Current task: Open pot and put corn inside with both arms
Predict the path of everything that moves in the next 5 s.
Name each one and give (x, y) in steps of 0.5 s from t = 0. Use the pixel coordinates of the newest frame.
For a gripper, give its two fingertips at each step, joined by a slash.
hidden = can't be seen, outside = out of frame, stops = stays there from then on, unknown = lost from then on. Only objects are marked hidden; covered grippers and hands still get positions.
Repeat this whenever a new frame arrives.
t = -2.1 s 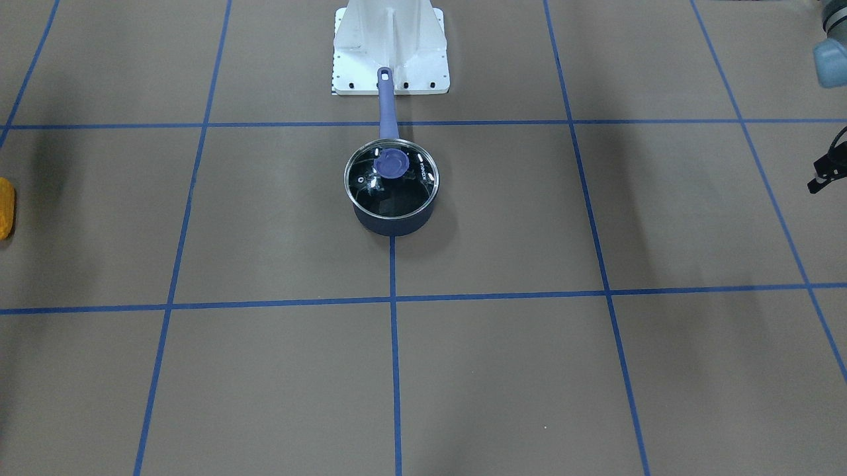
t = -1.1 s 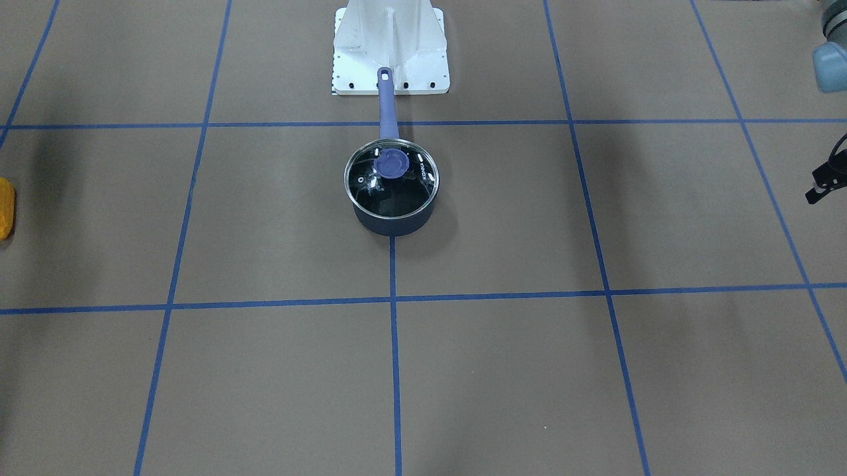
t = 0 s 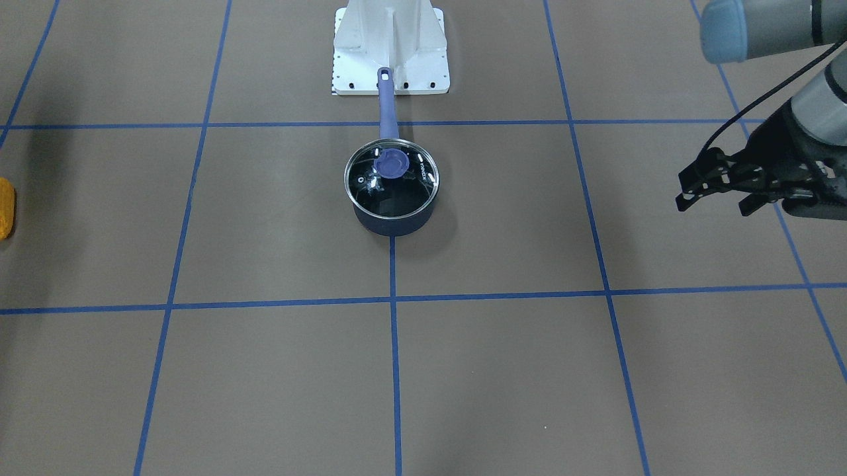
yellow corn cob: (3, 209) (3, 209) (3, 209) (3, 209) (3, 209) (3, 209) (3, 210) (3, 212) (4, 215) (8, 223) (13, 229)
robot's left gripper: (739, 212)/(681, 207) (666, 211)/(608, 209) (584, 199)/(528, 201) (523, 182)/(467, 185) (492, 171)/(437, 174) (489, 170)/(435, 173) (489, 170)/(434, 173) (490, 170)/(435, 173) (492, 171)/(437, 174) (488, 170)/(433, 173) (458, 170)/(403, 172)
robot's right gripper: outside outside outside outside (7, 199)/outside (7, 197)/outside (10, 199)/outside (12, 203)/outside (8, 209)/outside (14, 216)/outside (25, 227)/(5, 236)

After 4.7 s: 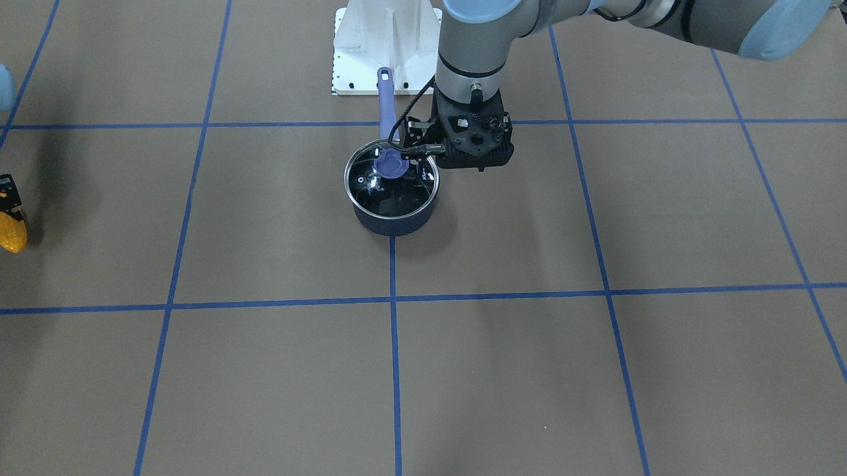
glass lid with blue knob: (392, 178) (392, 178) (392, 178) (392, 178) (392, 178) (391, 180) (390, 181) (401, 184) (421, 188) (465, 195) (512, 202)
yellow corn cob: (9, 226) (16, 231) (23, 237) (26, 239) (26, 241) (28, 242) (29, 243) (90, 239) (157, 230) (237, 210) (312, 194)
robot's left gripper: (478, 170)/(423, 173) (448, 169)/(394, 171) (426, 177)/(375, 176) (419, 177)/(370, 175) (414, 170)/(366, 168) (410, 168)/(369, 166) (407, 169)/(373, 167) (410, 170)/(375, 168) (444, 174)/(408, 170) (504, 182)/(467, 177) (546, 193)/(510, 186)
robot's right gripper: (18, 221)/outside (30, 228)/(9, 237) (36, 231)/(15, 239) (38, 233)/(17, 241) (37, 233)/(17, 242) (37, 234)/(16, 242) (41, 235)/(20, 244) (73, 237)/(53, 246) (177, 223)/(159, 231) (279, 199)/(262, 206) (353, 172)/(335, 180)

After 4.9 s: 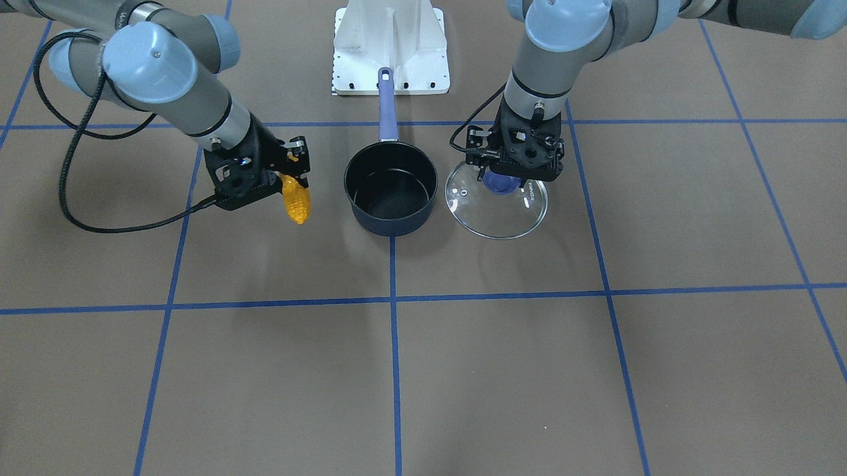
glass lid with blue knob: (496, 200) (550, 209) (609, 214) (656, 215) (654, 226) stops
yellow corn cob: (295, 196) (353, 191) (388, 190) (375, 193) stops
robot's left gripper: (534, 190)/(498, 184) (578, 200)/(542, 192) (639, 206)/(604, 198) (682, 207)/(648, 199) (677, 220)/(645, 210) (680, 220)/(641, 207) (765, 221)/(716, 211) outside/(806, 193) outside/(822, 182) outside/(828, 177) outside/(839, 173)
robot's right gripper: (333, 180)/(316, 187) (391, 162)/(374, 170) (411, 150)/(373, 171) (409, 152)/(365, 176) (399, 165)/(354, 188) (395, 170)/(349, 192) (361, 196)/(312, 220) (267, 237)/(211, 255) (103, 251)/(36, 260) outside outside

